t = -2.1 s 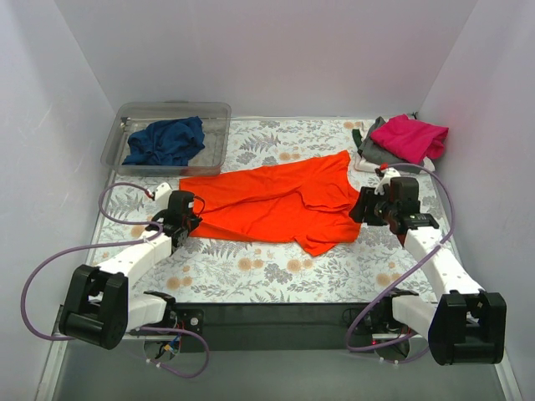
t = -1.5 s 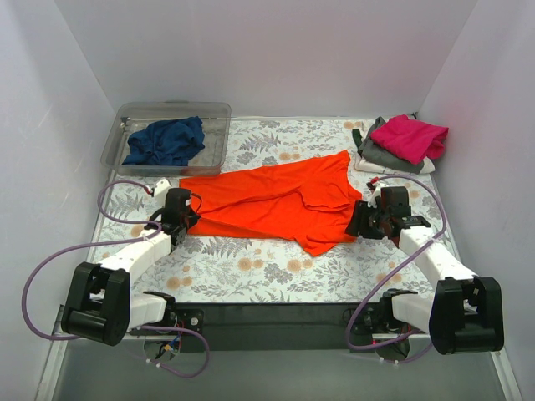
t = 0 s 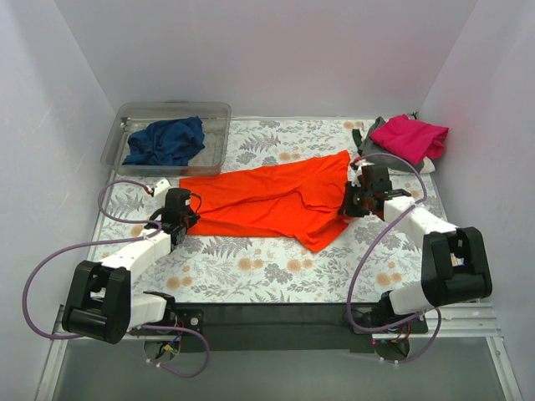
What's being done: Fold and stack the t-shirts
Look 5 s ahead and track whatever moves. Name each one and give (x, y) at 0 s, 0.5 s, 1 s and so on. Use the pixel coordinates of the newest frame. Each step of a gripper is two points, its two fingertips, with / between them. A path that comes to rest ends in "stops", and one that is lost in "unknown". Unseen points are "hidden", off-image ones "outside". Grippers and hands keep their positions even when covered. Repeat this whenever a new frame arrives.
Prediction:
orange t-shirt: (276, 201) (276, 201) (276, 201) (276, 201) (276, 201) (276, 202) (277, 204) (278, 207) (279, 210) stops
robot's right gripper: (339, 212)/(341, 212) (334, 205)/(349, 205) (341, 218)/(354, 218) (341, 226)/(352, 226) (341, 229)/(352, 229) (341, 224)/(349, 225) (347, 224)/(350, 224) (351, 230)/(354, 230) (343, 246)/(346, 246) (340, 255)/(350, 256) (339, 263)/(346, 263)

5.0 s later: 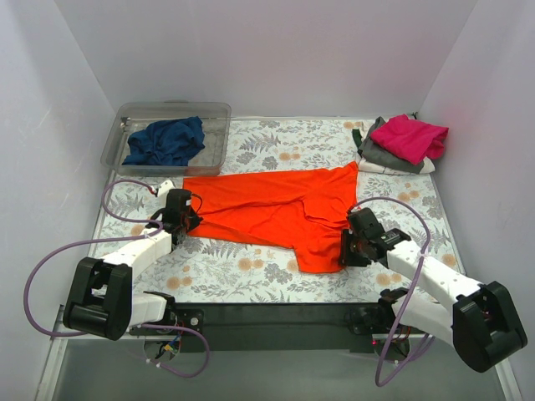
orange t-shirt: (279, 212) (279, 212) (279, 210) (278, 206) (276, 203) (274, 199) stops
robot's left gripper: (192, 219)/(195, 217) (192, 219)/(195, 217) (189, 215)/(192, 213) (186, 213)/(189, 211) (184, 203)/(187, 201) (183, 198)/(186, 196) (185, 198)/(188, 196) (176, 198)/(193, 186) (213, 198)/(233, 191) (223, 208)/(242, 203) (223, 210)/(242, 205)
robot's right gripper: (339, 263)/(346, 263) (340, 255)/(342, 256) (339, 231)/(342, 231) (336, 209)/(339, 209) (339, 189)/(341, 189) (339, 174)/(341, 174) (334, 172)/(336, 172) (324, 170)/(344, 170) (312, 196)/(326, 194) (308, 207)/(319, 205) (309, 204)/(315, 203)

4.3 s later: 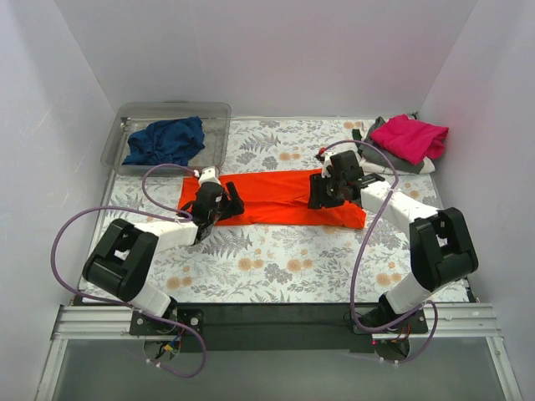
robot's left gripper: (223, 207)/(242, 202) (223, 210)/(242, 204) (223, 209)/(242, 204) (223, 209)/(242, 204) (223, 209)/(242, 204) (220, 211)/(240, 206) (211, 211)/(233, 205) (207, 215)/(230, 209) (205, 211)/(227, 203) (205, 214)/(226, 205) (207, 216)/(231, 207)
robot's right gripper: (309, 206)/(320, 204) (308, 206)/(317, 204) (310, 200)/(312, 199) (298, 178)/(300, 177) (292, 176)/(305, 172) (330, 194)/(350, 192) (350, 212)/(371, 213) (348, 215)/(362, 216) (355, 218)/(357, 218) (363, 211)/(365, 211) (355, 201)/(373, 202)

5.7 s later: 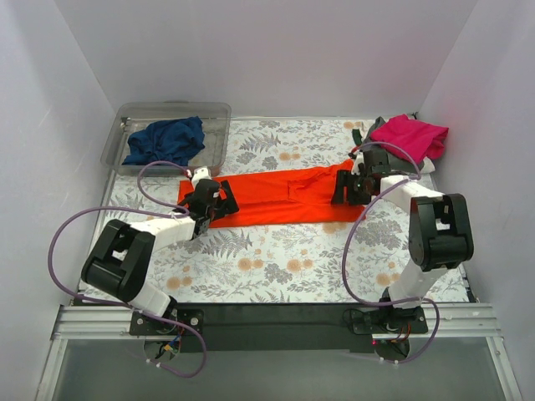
orange t-shirt: (273, 195) (272, 191) (270, 193) (272, 199) (275, 201) (274, 201) (274, 202) (276, 205) (278, 207) stops
robot's left gripper: (210, 211)/(234, 203) (213, 218)/(235, 207) (227, 232)/(248, 222) (248, 247)/(271, 241) (233, 240)/(261, 235) (227, 246)/(256, 243) (239, 245)/(266, 243) (257, 263)/(281, 263) (278, 269)/(301, 270) (270, 249)/(298, 253) (244, 234)/(273, 236)
robot's right gripper: (333, 202)/(349, 203) (331, 187)/(347, 188) (318, 161)/(333, 162) (308, 155)/(324, 153) (313, 145)/(332, 142) (297, 179)/(313, 176) (294, 179)/(310, 176) (288, 165)/(304, 162) (286, 161)/(301, 158) (287, 155)/(303, 151) (305, 166)/(323, 161)

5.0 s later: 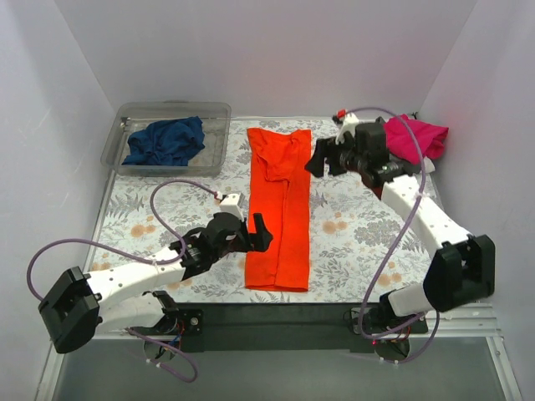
orange t-shirt: (279, 209) (279, 209) (279, 209) (279, 209) (279, 209) (279, 209) (279, 209) (280, 199) (280, 191) (280, 186) (280, 182)
robot's left gripper: (244, 234)/(273, 236) (237, 255)/(265, 255) (239, 271)/(264, 271) (243, 280)/(262, 280) (246, 288)/(255, 287) (246, 289)/(250, 289) (250, 288)/(253, 288) (260, 256)/(263, 255) (264, 227)/(267, 226) (256, 214)/(258, 213) (255, 200)/(258, 200)
robot's right gripper: (305, 166)/(323, 161) (309, 235)/(327, 230) (303, 267)/(320, 262) (298, 282)/(315, 277) (294, 282)/(307, 278) (301, 285)/(303, 284) (300, 278)/(302, 277) (301, 255)/(303, 254) (299, 225)/(301, 224) (296, 209)/(298, 208) (298, 192)/(300, 192)

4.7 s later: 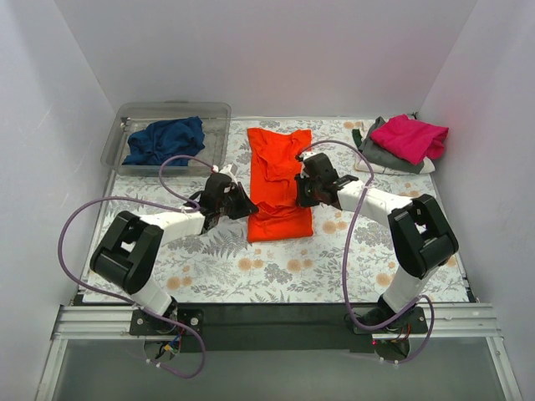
orange t-shirt: (280, 185) (280, 180) (280, 177) (280, 177) (280, 177) (280, 177) (281, 180) (282, 187) (281, 194) (281, 203) (277, 212)
robot's left gripper: (256, 209)/(259, 208) (256, 194)/(258, 193) (256, 186)/(258, 185) (254, 187)/(262, 184) (255, 173)/(272, 169) (277, 210)/(294, 209) (281, 216)/(297, 217) (282, 224)/(298, 226) (278, 234)/(294, 236) (278, 242)/(293, 244) (259, 249)/(281, 252)
robot's right gripper: (296, 202)/(298, 202) (298, 187)/(300, 187) (299, 180)/(300, 180) (298, 181)/(307, 180) (297, 171)/(316, 167) (299, 184)/(317, 180) (291, 191)/(309, 186) (275, 207)/(290, 202) (271, 201)/(286, 197) (275, 195)/(291, 191) (297, 191)/(316, 186)

